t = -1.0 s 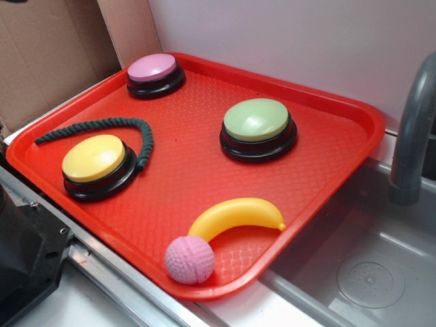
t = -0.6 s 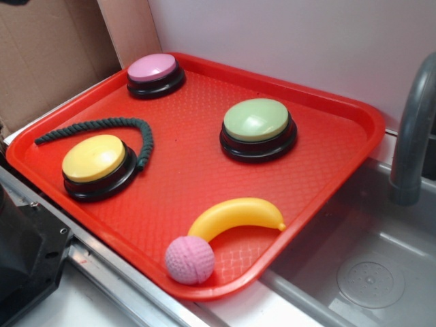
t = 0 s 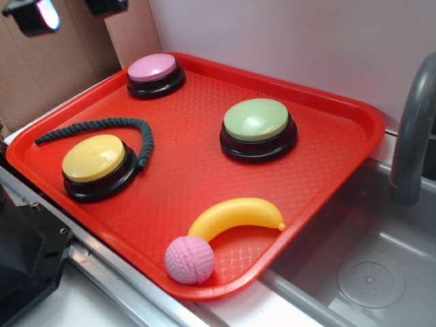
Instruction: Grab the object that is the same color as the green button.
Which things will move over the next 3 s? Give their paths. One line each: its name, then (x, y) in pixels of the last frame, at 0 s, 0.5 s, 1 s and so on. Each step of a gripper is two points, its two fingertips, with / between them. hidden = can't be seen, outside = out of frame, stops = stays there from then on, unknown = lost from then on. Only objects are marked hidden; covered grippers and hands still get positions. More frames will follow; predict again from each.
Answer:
dark green rope: (109, 127) (109, 127) (110, 126) (111, 122) (112, 119) (120, 91) (128, 64)
robot's right gripper: (58, 36)/(112, 20) (101, 94)/(145, 69) (128, 130)/(166, 107) (134, 125)/(163, 106) (139, 121)/(155, 112) (141, 112)/(153, 108) (135, 47)/(148, 46)

